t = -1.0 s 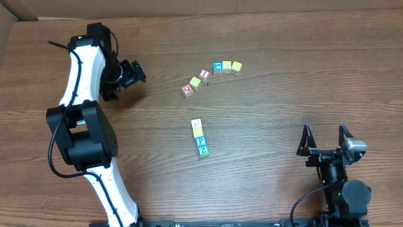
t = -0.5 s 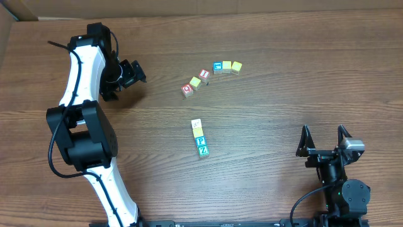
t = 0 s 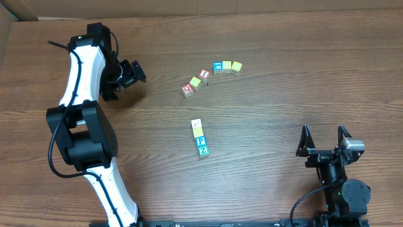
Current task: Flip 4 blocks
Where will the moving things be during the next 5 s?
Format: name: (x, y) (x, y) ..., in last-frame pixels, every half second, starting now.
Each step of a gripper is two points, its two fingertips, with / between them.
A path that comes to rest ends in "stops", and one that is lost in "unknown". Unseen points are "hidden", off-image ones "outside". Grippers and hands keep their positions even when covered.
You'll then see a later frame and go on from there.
robot's left gripper: (120, 98)/(144, 82) (120, 98)/(144, 82) (115, 92)/(139, 76) (72, 71)/(105, 50) (45, 86)/(86, 63) (44, 107)/(87, 85) (64, 130)/(102, 116) (81, 123)/(120, 126) (103, 123)/(136, 124) (118, 133)/(149, 129) (119, 135)/(150, 132)

